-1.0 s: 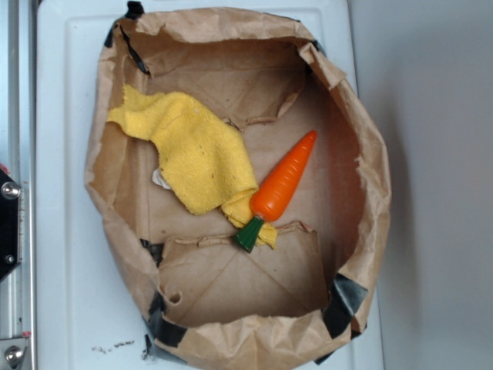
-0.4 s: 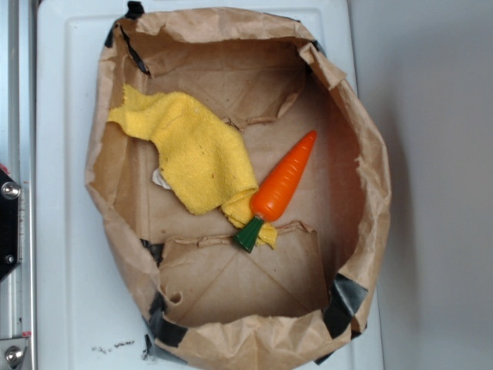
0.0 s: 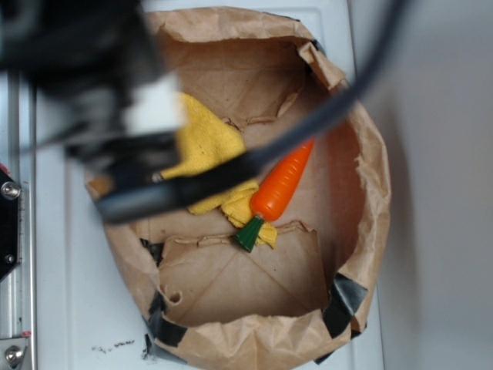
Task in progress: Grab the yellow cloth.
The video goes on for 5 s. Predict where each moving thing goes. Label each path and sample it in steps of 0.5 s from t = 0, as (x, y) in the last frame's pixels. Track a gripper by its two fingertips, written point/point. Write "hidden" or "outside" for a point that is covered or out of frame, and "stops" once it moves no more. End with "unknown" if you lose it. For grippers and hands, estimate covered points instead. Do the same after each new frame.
robot gripper: (169, 119)/(158, 50) outside outside outside (32, 96)/(39, 19) (62, 112)/(82, 41) (102, 132)/(129, 71) (143, 151)/(175, 101) (183, 171)/(222, 131) (180, 171)/(218, 133) (181, 169)/(217, 133)

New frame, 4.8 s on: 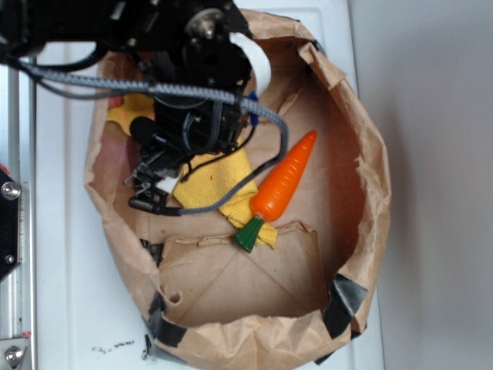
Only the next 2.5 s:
yellow cloth: (196, 156) (196, 156) (207, 161) (215, 165) (205, 159) (196, 153)
robot gripper: (180, 168)/(216, 133) (182, 171)/(219, 133) (206, 177)/(229, 153) (220, 179)/(235, 165) (207, 165)/(224, 150) (194, 152)/(213, 133)

